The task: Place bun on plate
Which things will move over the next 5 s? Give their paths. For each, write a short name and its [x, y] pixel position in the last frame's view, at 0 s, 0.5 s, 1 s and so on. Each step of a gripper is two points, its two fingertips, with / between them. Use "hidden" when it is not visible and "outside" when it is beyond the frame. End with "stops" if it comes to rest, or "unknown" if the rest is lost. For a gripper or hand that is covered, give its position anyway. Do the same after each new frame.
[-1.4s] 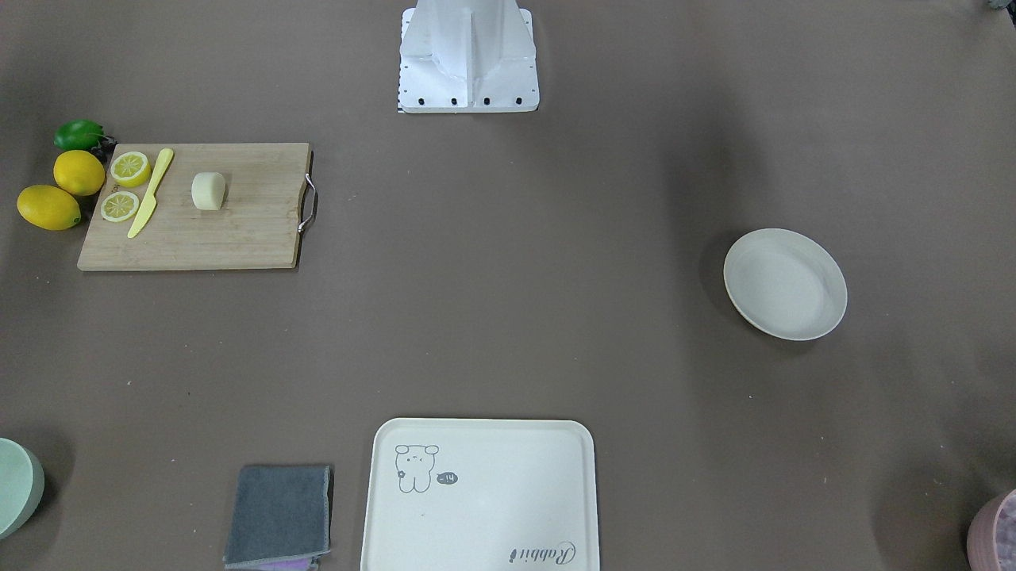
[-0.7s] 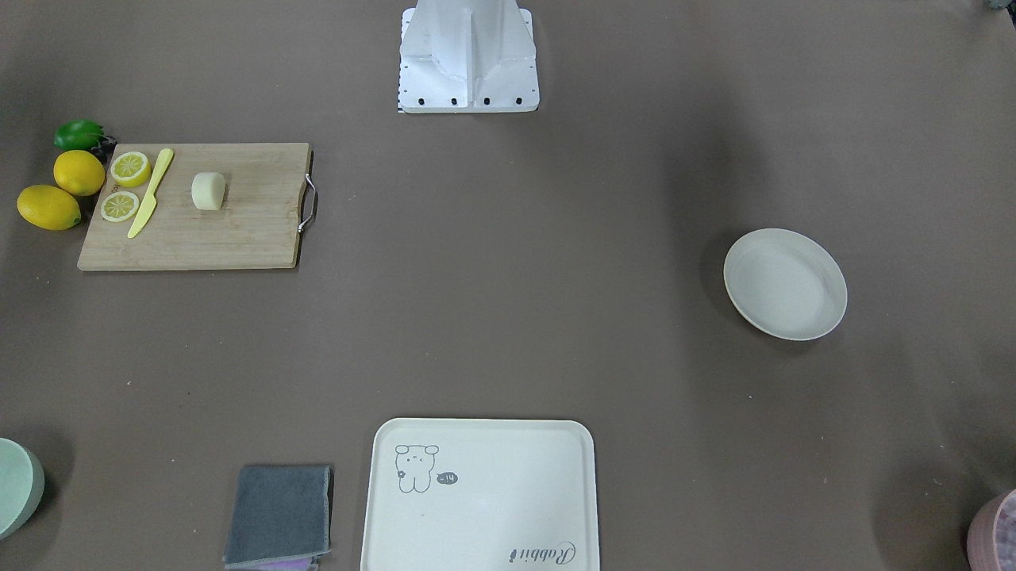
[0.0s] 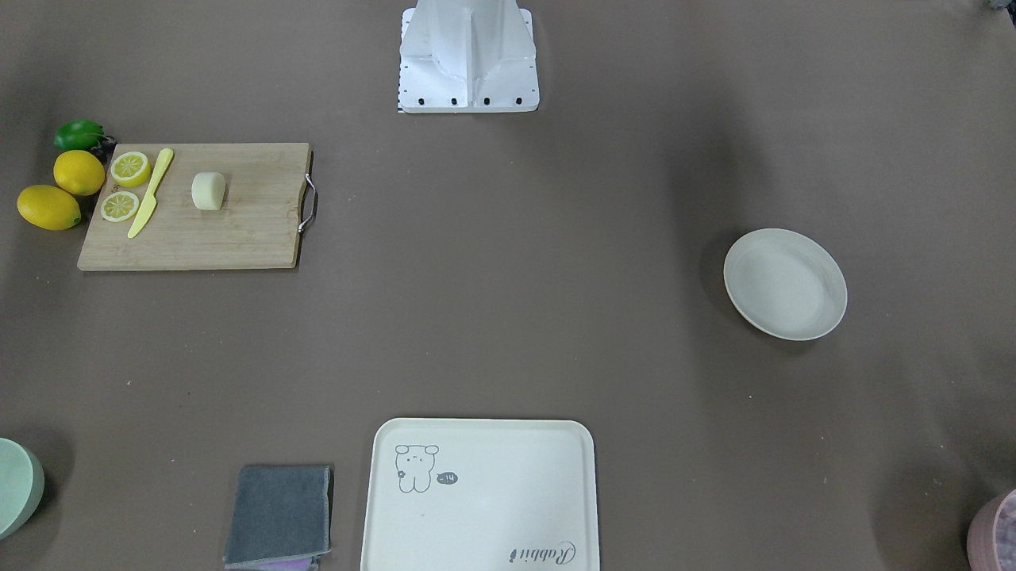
round white plate: [786, 284] [786, 284] [786, 284] [786, 284] [786, 284] [786, 284] [782, 279] [776, 270] [718, 264] [626, 260] [535, 256]
robot's left gripper: outside outside outside outside [983, 302]/[923, 284] [891, 316]/[840, 299] [865, 311]/[819, 294] [830, 291]/[819, 286] [804, 279]/[802, 278] [712, 277]/[710, 276] [588, 264]/[586, 263]
robot's right gripper: outside outside outside outside outside [42, 241]/outside [52, 242]/outside stops

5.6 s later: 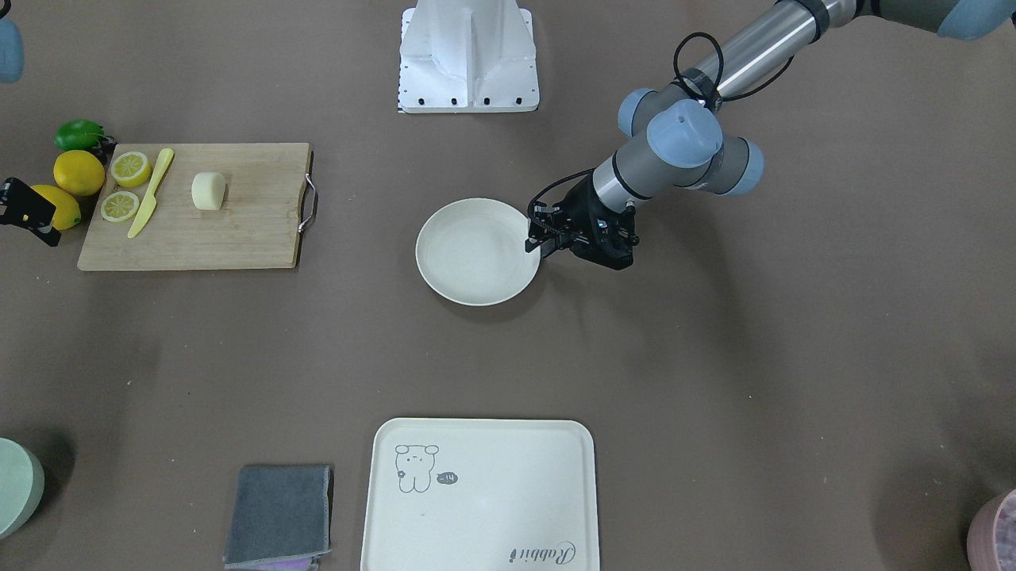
pale steamed bun: [208, 190] [208, 190] [208, 190] [208, 190] [208, 190] [208, 190] [213, 192] [232, 198] [251, 205] [326, 221] [415, 240]
robot's left gripper: [535, 252]/[530, 251] [574, 270]/[531, 258] [722, 302]/[673, 290] [916, 319]/[855, 304] outside/[951, 291] outside/[998, 269] outside/[1014, 258] stops
robot's right gripper: [54, 242]/outside [103, 247]/[40, 249] [198, 235]/[141, 233] [230, 209]/[176, 207] [238, 192]/[184, 191] [231, 188]/[178, 190] [228, 191]/[186, 193] [219, 194]/[207, 195] [244, 202]/[234, 202] [337, 220]/[327, 220] [428, 238]/[417, 237]

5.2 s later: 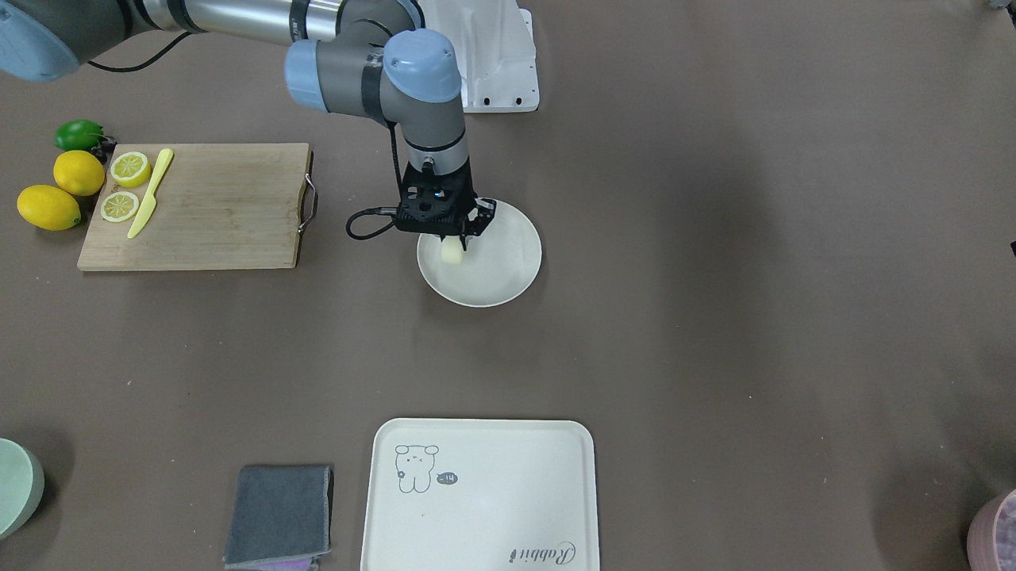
robot's left gripper: outside/[1014, 251] outside/[1014, 251] outside/[1014, 251] outside outside stops
robot's right gripper: [460, 248]/[447, 247] [498, 246]/[452, 241] [506, 242]/[452, 237] [490, 262]/[434, 258] [390, 294]/[327, 293] [201, 321]/[129, 326] outside outside outside outside outside

